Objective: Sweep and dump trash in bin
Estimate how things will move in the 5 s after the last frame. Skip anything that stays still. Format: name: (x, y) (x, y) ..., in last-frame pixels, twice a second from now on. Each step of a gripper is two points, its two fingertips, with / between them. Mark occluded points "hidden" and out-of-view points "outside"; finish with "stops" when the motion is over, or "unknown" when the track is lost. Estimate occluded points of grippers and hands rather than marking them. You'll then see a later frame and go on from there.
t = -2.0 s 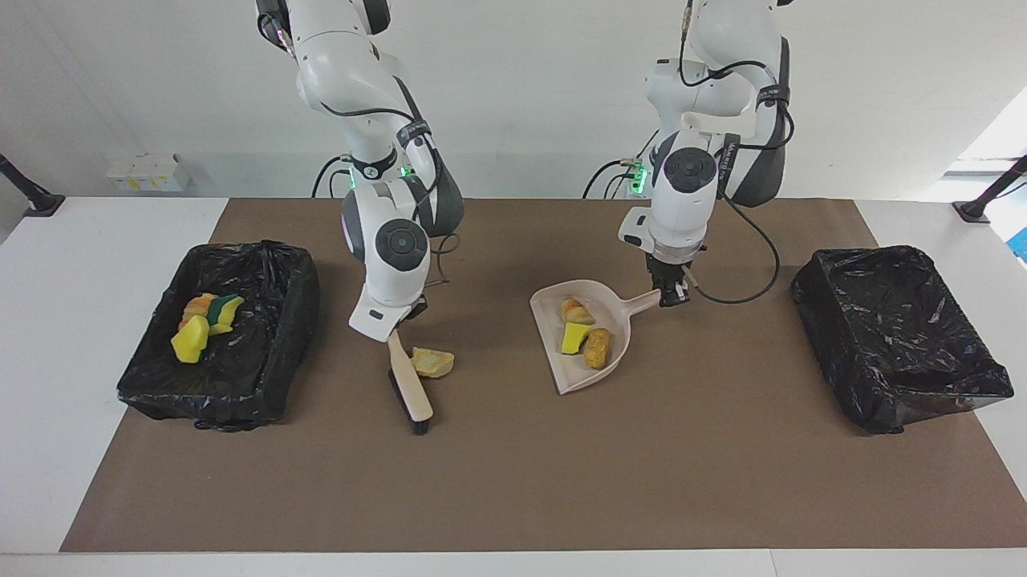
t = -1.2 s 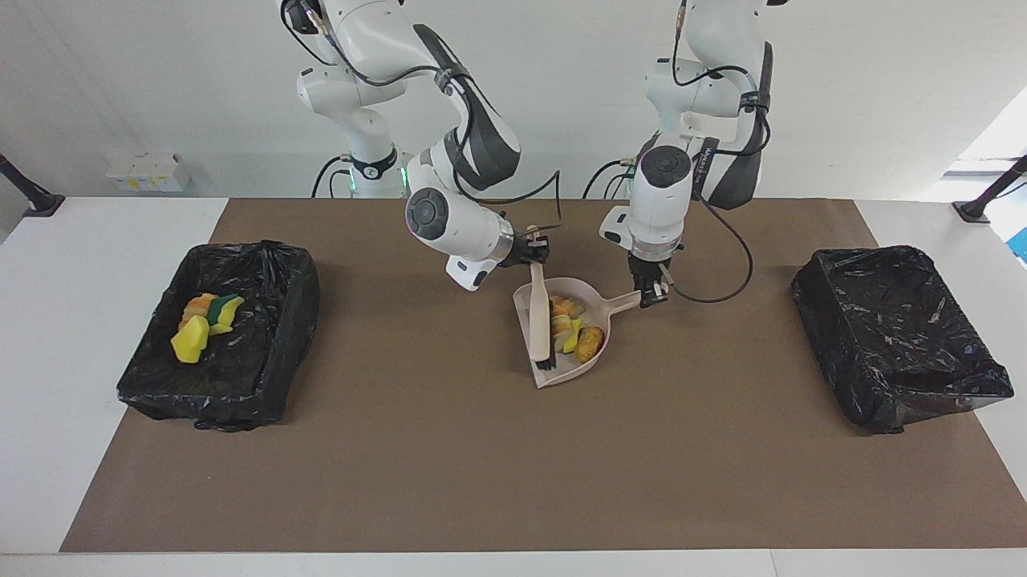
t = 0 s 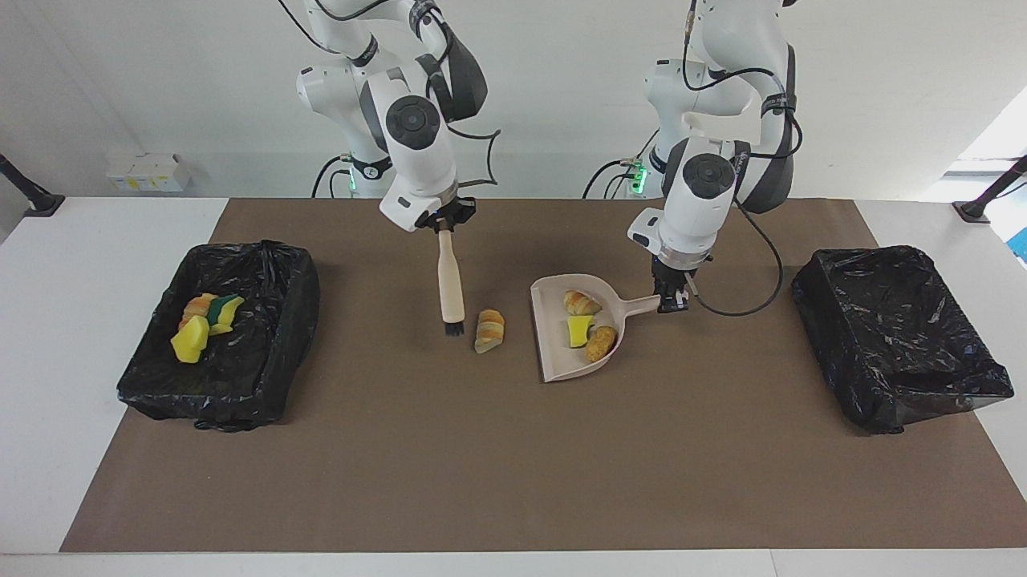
beige hand brush: (449, 279) (443, 304) (530, 281) (537, 255) (512, 229) (489, 222) (488, 226) (521, 244) stops
beige dustpan: (581, 325) (584, 325) (571, 327) (558, 329) (569, 328) (601, 323) (635, 321) (737, 303) (839, 273) (919, 277) (972, 282)
pale bread wedge: (489, 330) (489, 330) (535, 317) (536, 309) (545, 306) (576, 299) (609, 297) (710, 282) (812, 254) (884, 258) (903, 284)
small croissant: (581, 303) (584, 303) (571, 306) (561, 309) (572, 304) (605, 297) (637, 293) (734, 278) (832, 251) (915, 249) (936, 275)
yellow sponge piece: (579, 330) (582, 330) (569, 330) (558, 332) (569, 331) (602, 326) (637, 324) (737, 309) (842, 280) (923, 280) (945, 311)
golden brown bread roll: (600, 343) (603, 341) (587, 344) (573, 348) (586, 347) (620, 346) (656, 345) (758, 330) (865, 299) (947, 298) (956, 335)
robot's left gripper: (663, 294)/(668, 306) (657, 292)/(662, 303) (645, 305)/(649, 316) (634, 310)/(638, 322) (638, 309)/(643, 321) (696, 303)/(701, 316) (787, 295)/(794, 309) (875, 276)/(883, 289) (953, 246)/(963, 258) outside outside
robot's right gripper: (422, 252)/(434, 251) (479, 251)/(490, 248) (528, 231)/(539, 229) (542, 204)/(553, 202) (507, 177)/(519, 177) (481, 175)/(492, 175) (506, 201)/(517, 200) (517, 212)/(527, 211) (514, 213)/(529, 213) (498, 230)/(538, 228) (424, 267)/(470, 269)

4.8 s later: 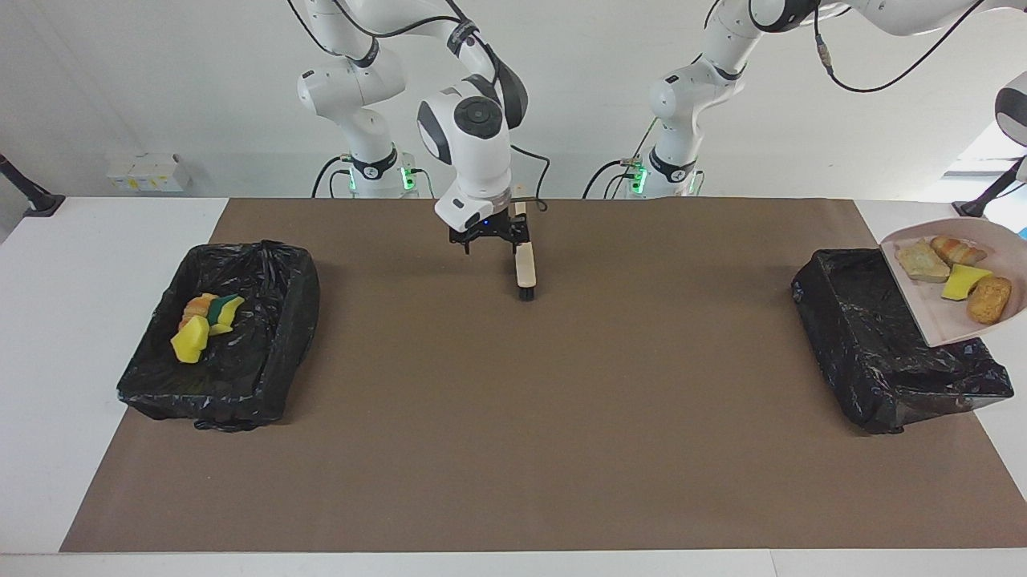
beige dustpan: (960, 280) (985, 284) (990, 274) (926, 284) (814, 313) (737, 336) (692, 353) (537, 380) (528, 393) stops
pale bread wedge: (919, 261) (884, 309) (883, 309) hidden (883, 309) stops
small croissant: (958, 250) (912, 302) (910, 307) hidden (910, 309) stops
yellow sponge piece: (964, 282) (923, 342) (933, 351) stops
golden brown bread roll: (988, 298) (920, 374) (921, 381) stops
robot's left gripper: outside outside outside outside (891, 247)/(906, 258) (769, 269)/(784, 278) (623, 280)/(638, 284) (524, 306)/(538, 306) (517, 318)/(545, 317) (588, 286)/(638, 285) (737, 245)/(792, 253)
robot's right gripper: (466, 253)/(509, 253) (389, 265)/(438, 269) (321, 214)/(378, 218) (218, 190)/(278, 194) (212, 182)/(270, 186) stops

